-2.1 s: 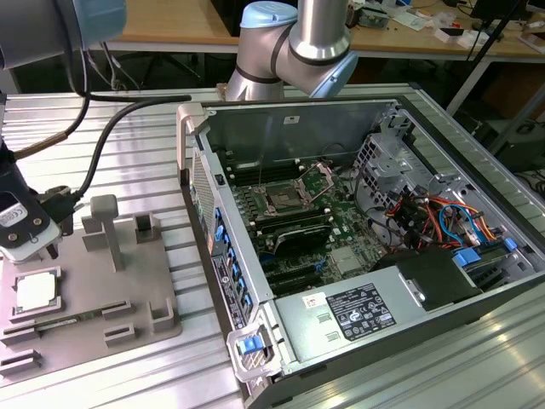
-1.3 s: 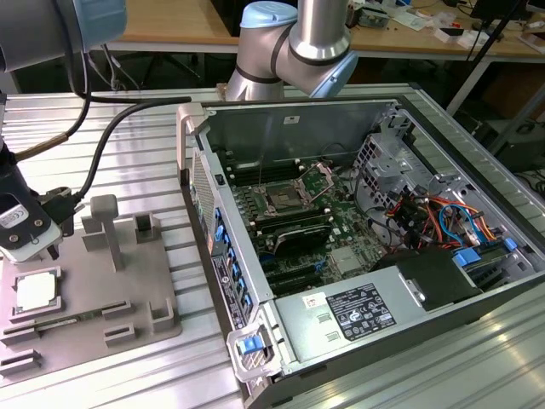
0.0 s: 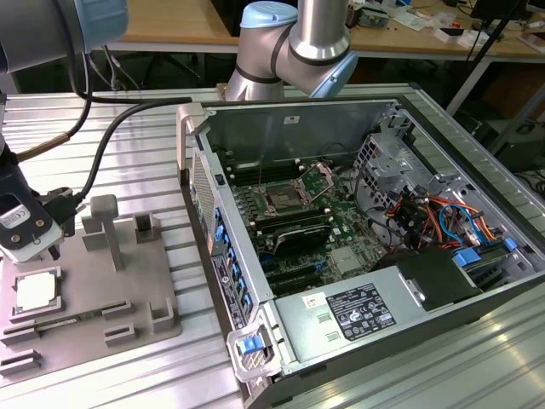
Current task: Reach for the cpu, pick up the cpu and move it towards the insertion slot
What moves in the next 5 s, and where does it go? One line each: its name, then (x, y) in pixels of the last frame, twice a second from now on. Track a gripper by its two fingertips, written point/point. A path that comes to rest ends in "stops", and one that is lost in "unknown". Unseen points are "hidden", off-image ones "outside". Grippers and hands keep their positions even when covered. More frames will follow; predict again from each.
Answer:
gripper: (57, 256)/(4, 270) (58, 259)/(4, 272) (56, 261)/(4, 274) (57, 264)/(5, 277) (59, 267)/(7, 280) (62, 272)/(11, 285) (62, 272)/(12, 285) (62, 272)/(12, 285) (65, 272)/(9, 286) (65, 276)/(10, 290) (65, 279)/(10, 293)

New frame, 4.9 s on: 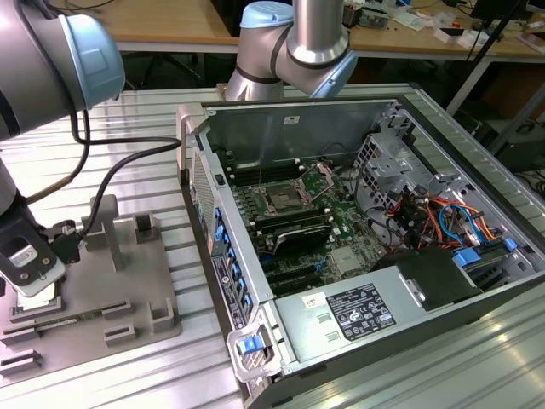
gripper: (65, 278)/(10, 293) (65, 281)/(11, 296) (66, 283)/(13, 297) (67, 284)/(13, 299) (67, 285)/(14, 300) (67, 286)/(14, 301) (65, 288)/(17, 301) (62, 289)/(21, 301) stops

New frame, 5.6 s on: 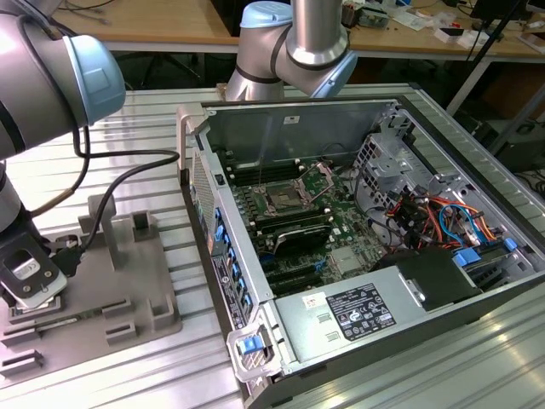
silver square CPU: (36, 291) (36, 292) (36, 293) (36, 294) (35, 293) (33, 292) (31, 290) (29, 289) (26, 285) (22, 282) (21, 280)
gripper: (61, 292)/(23, 303) (61, 294)/(23, 302) (61, 294)/(23, 301) (61, 295)/(23, 302) (61, 295)/(23, 303) (61, 295)/(23, 303) (60, 293)/(21, 301) (57, 290)/(18, 298) (53, 283)/(12, 291) (51, 280)/(9, 288) (50, 278)/(8, 287)

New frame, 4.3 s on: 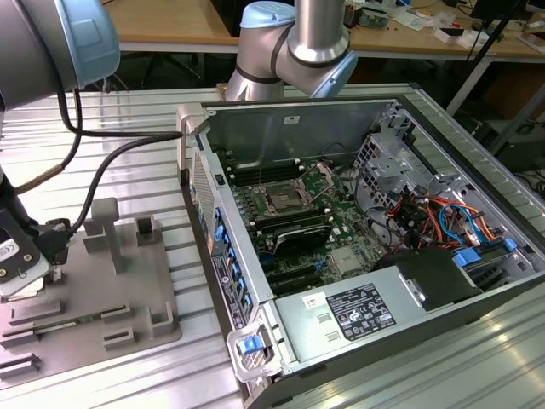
silver square CPU: (23, 283) (21, 281) (19, 278) (17, 275) (14, 271) (11, 265) (8, 260) (6, 255) (4, 251) (2, 247) (1, 242)
gripper: (51, 280)/(10, 289) (50, 279)/(8, 287) (49, 277)/(7, 285) (48, 275)/(5, 283) (46, 270)/(2, 279) (43, 266)/outside (40, 260)/outside (36, 255)/outside (34, 251)/outside (32, 247)/outside (29, 243)/outside

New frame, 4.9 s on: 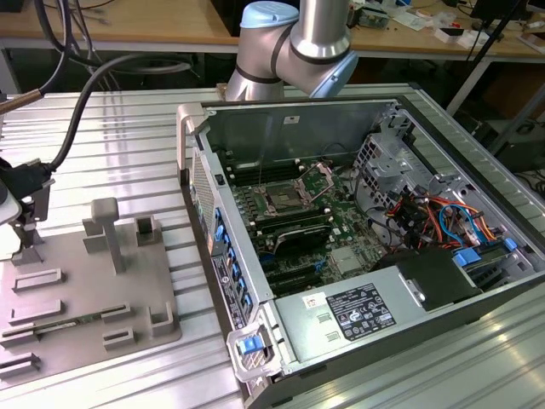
silver square CPU: (1, 243) (0, 240) (0, 236) (0, 233) (0, 231) (0, 229) (0, 227) (0, 225) (0, 222) (0, 217) (1, 213)
gripper: (30, 244)/outside (28, 241)/outside (26, 237)/outside (24, 234)/outside (22, 230)/outside (19, 226)/outside (19, 225)/outside (21, 225)/outside (29, 224)/outside (35, 223)/outside (33, 218)/outside

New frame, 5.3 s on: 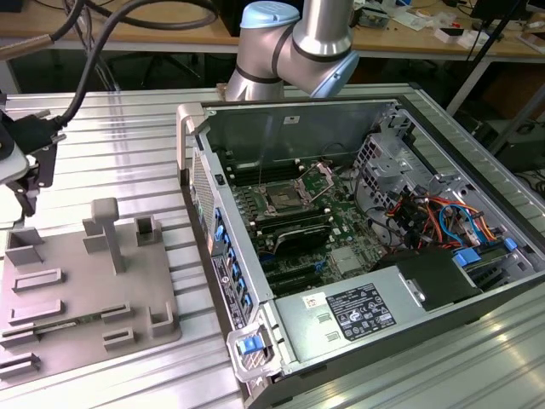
silver square CPU: (1, 210) (2, 198) (9, 190) (20, 185) (35, 182) (50, 179) (65, 176) (79, 174) (89, 172) (99, 171) (109, 169)
gripper: (30, 212)/outside (26, 199)/outside (42, 193)/outside (50, 189)/outside (58, 183)/(5, 190) (79, 180)/(28, 186) (95, 177)/(46, 183) (106, 175)/(58, 181) (118, 174)/(71, 179) (127, 172)/(81, 178) (135, 171)/(90, 176)

